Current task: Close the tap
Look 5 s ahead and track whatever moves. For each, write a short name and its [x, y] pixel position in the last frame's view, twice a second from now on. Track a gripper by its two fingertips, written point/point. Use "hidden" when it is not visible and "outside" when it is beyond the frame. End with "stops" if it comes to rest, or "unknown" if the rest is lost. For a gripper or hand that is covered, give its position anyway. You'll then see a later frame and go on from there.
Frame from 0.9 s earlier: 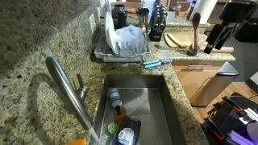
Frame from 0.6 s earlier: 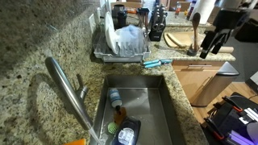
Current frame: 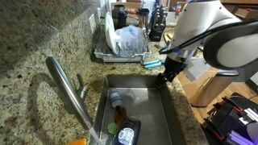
gripper: [169, 81]/[158, 88] [155, 83]/[144, 90] [130, 81]/[119, 87] [121, 81]/[110, 87] [109, 74]/[98, 80] [100, 70]/[88, 75] [98, 70]/[85, 75] [95, 69]/[83, 74] [93, 74]/[81, 79] [92, 73]/[79, 77] [92, 77]/[79, 81]

